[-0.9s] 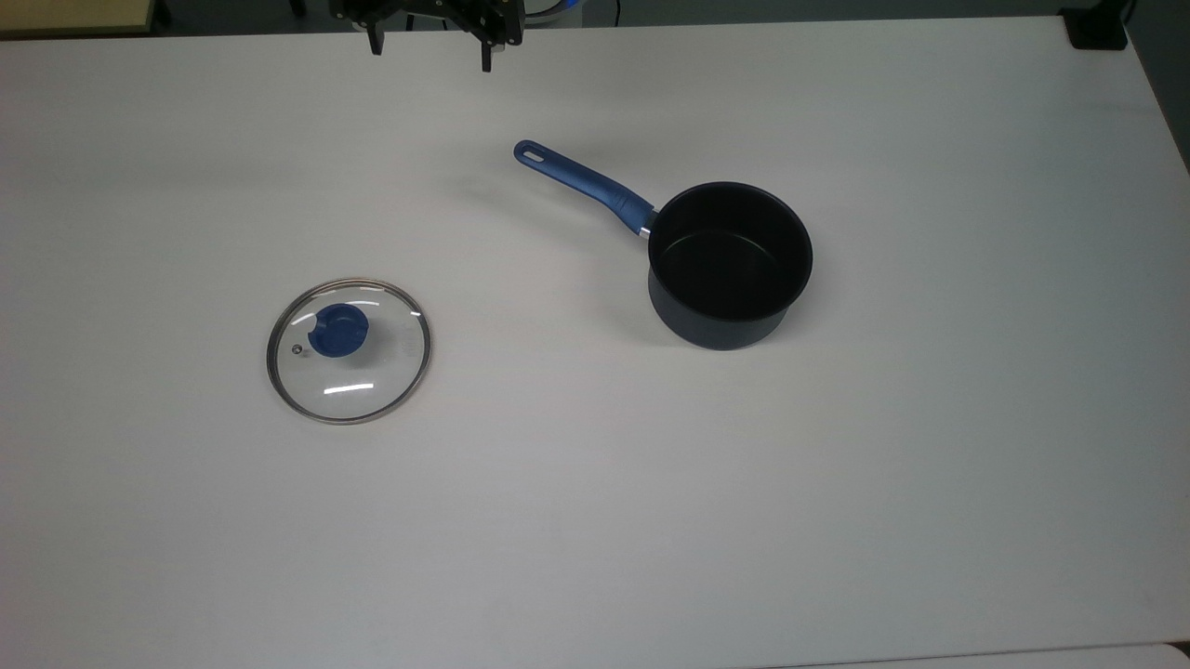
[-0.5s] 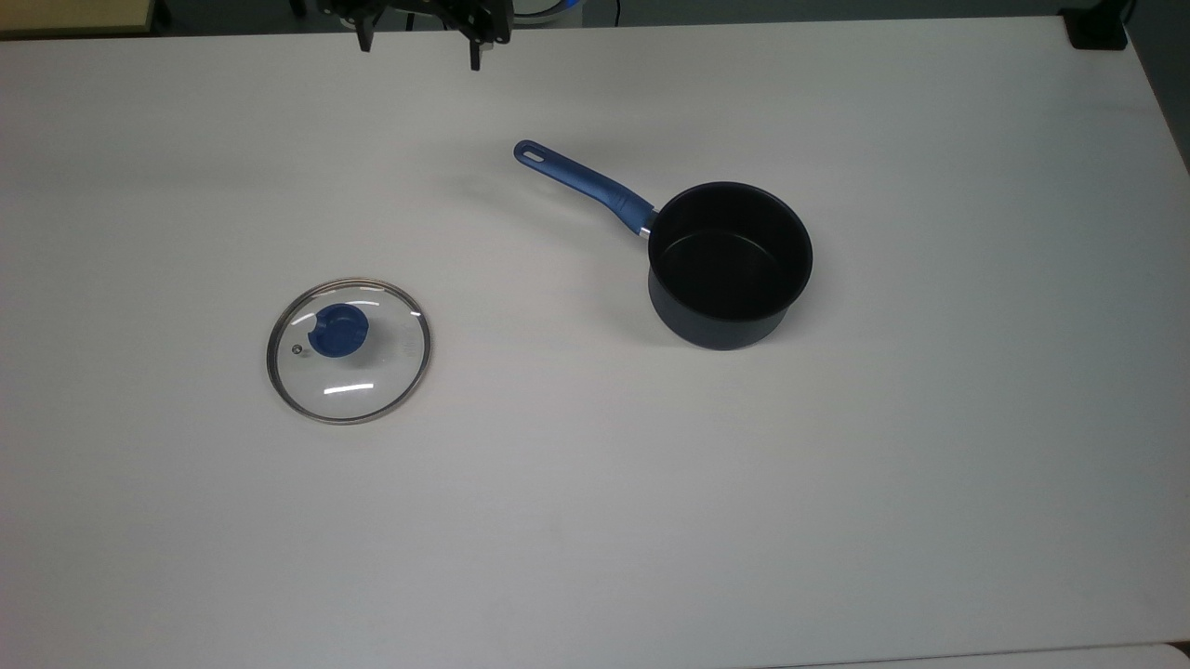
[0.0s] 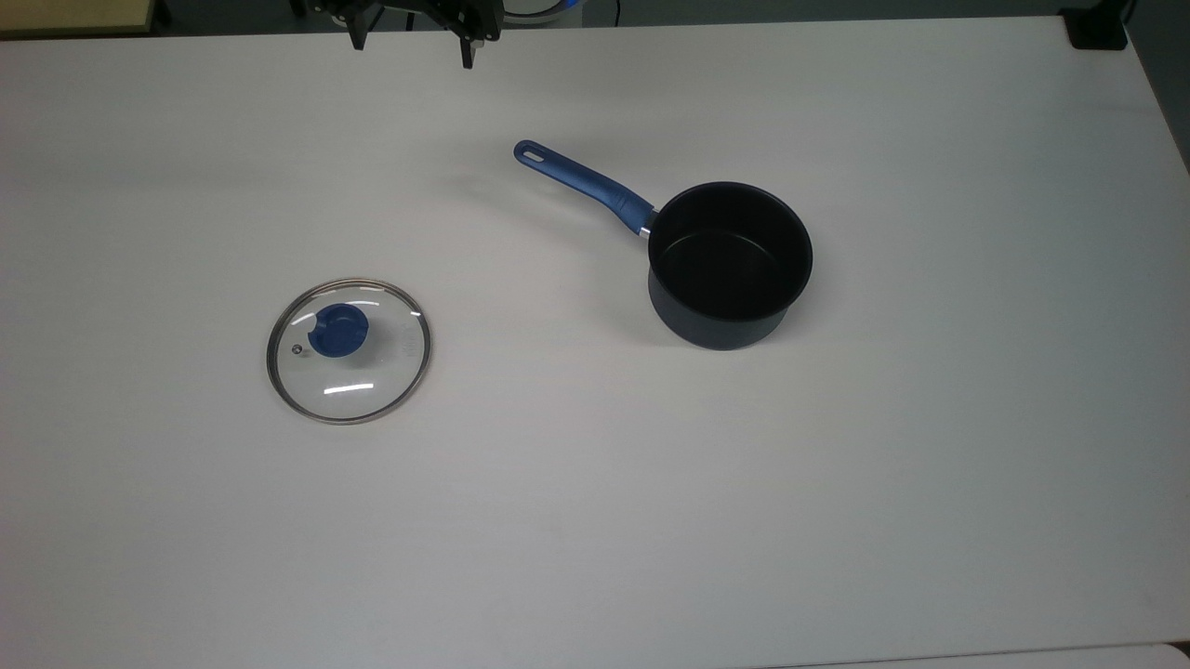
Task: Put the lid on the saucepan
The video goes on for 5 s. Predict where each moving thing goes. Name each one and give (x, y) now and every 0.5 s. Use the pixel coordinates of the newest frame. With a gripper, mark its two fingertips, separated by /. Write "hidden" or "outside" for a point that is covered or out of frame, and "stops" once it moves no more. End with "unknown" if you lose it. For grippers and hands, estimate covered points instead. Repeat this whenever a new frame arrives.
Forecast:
glass lid with blue knob: (348, 349) (348, 349) (348, 349) (348, 349) (345, 349) (344, 349) (342, 351) (326, 353) (259, 285) (276, 263) (439, 276)
gripper: (365, 42)/(464, 59) (355, 104)/(454, 120) (327, 234)/(418, 253) (315, 297)/(400, 317) (309, 327)/(391, 343) (295, 325)/(373, 341) (308, 332)/(359, 342) (300, 334)/(352, 345) (214, 260)/(273, 274) (219, 228)/(278, 241) (400, 256)/(461, 266)

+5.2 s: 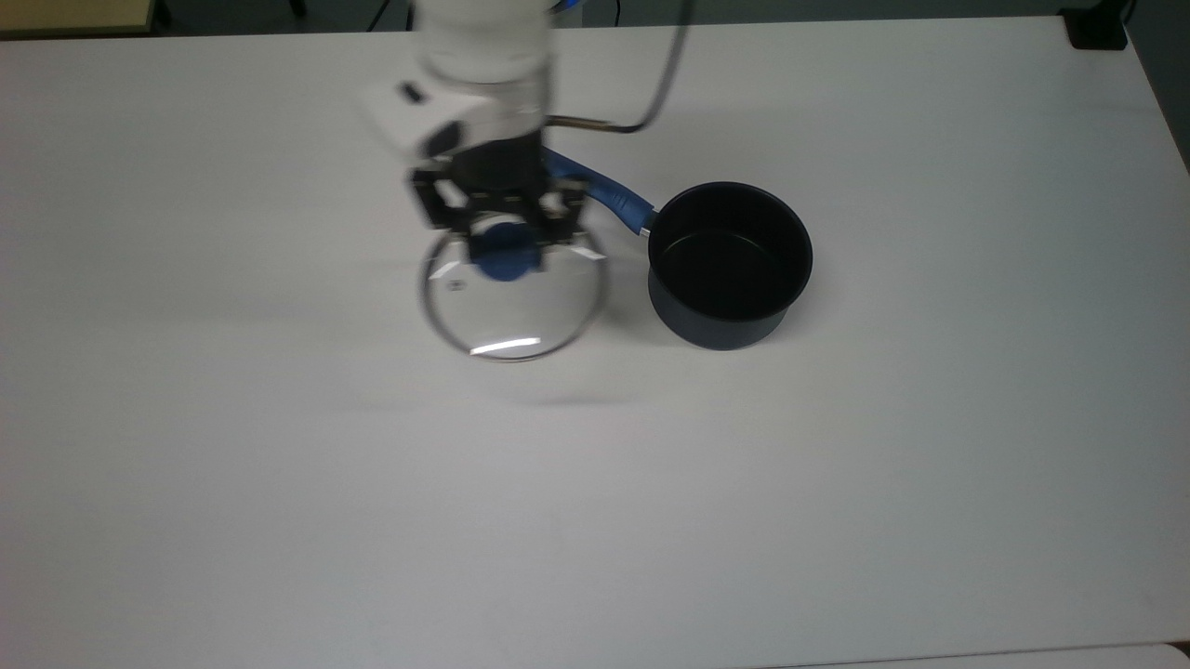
glass lid with blue knob: (513, 282) (675, 261) (730, 258) (737, 262) (739, 261) (742, 255) (726, 250) (722, 249) stops
gripper: (480, 255)/(542, 262) (656, 234)/(716, 237) (714, 232)/(771, 236) (724, 240)/(778, 243) (730, 238)/(782, 241) (729, 231)/(782, 234) (709, 229)/(761, 232) (703, 229)/(755, 231) (676, 216)/(759, 222) (583, 108)/(682, 116) (391, 65)/(493, 80)

